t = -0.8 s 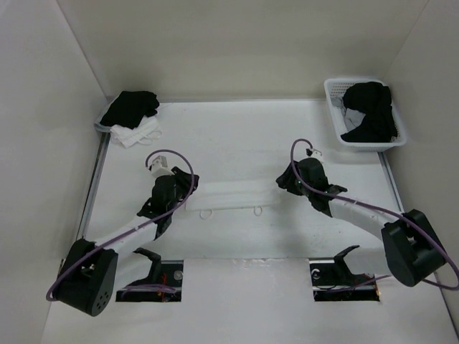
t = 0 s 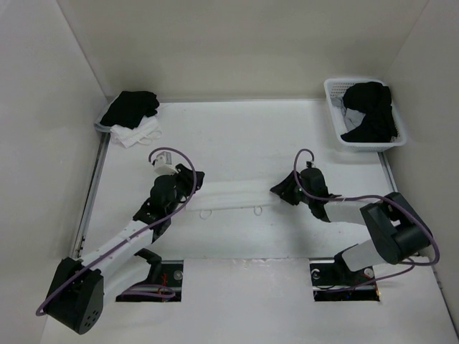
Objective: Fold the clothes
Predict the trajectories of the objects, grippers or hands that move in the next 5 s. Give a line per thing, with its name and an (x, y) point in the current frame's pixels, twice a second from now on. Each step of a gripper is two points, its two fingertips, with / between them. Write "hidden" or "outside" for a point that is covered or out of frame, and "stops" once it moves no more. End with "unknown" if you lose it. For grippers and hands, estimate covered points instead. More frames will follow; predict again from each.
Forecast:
white tank top: (233, 196) (241, 196) (252, 197) (245, 198) (241, 197) stops
robot's left gripper: (197, 175)/(202, 172) (197, 171)/(202, 169) (205, 175)/(211, 173) (202, 178)/(207, 177) (194, 178)/(199, 176) (201, 186)/(208, 184) (187, 194)/(197, 190) (208, 200)/(213, 199) (213, 192)/(220, 191) (215, 192)/(222, 190) (217, 193)/(220, 192)
robot's right gripper: (271, 190)/(276, 193) (278, 195)/(278, 195) (290, 184)/(290, 184) (248, 185)/(248, 185) (221, 189)/(230, 189) (258, 184)/(258, 184) (290, 160)/(300, 166) (286, 166)/(287, 166) (264, 171)/(268, 172) (259, 178)/(264, 179) (260, 179)/(264, 180)

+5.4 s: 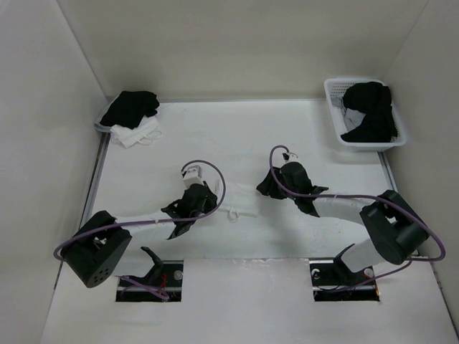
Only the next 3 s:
robot's left gripper: (214, 196)/(216, 196) (213, 198)/(215, 197) (208, 201)/(211, 200) (229, 180)/(232, 180) (220, 187)/(225, 185) (206, 173)/(216, 170) (174, 193)/(186, 187)
robot's right gripper: (258, 187)/(264, 189) (258, 189)/(258, 189) (257, 186)/(263, 188) (253, 192)/(253, 192) (256, 203)/(256, 203) (256, 187)/(265, 188) (291, 168)/(303, 174)

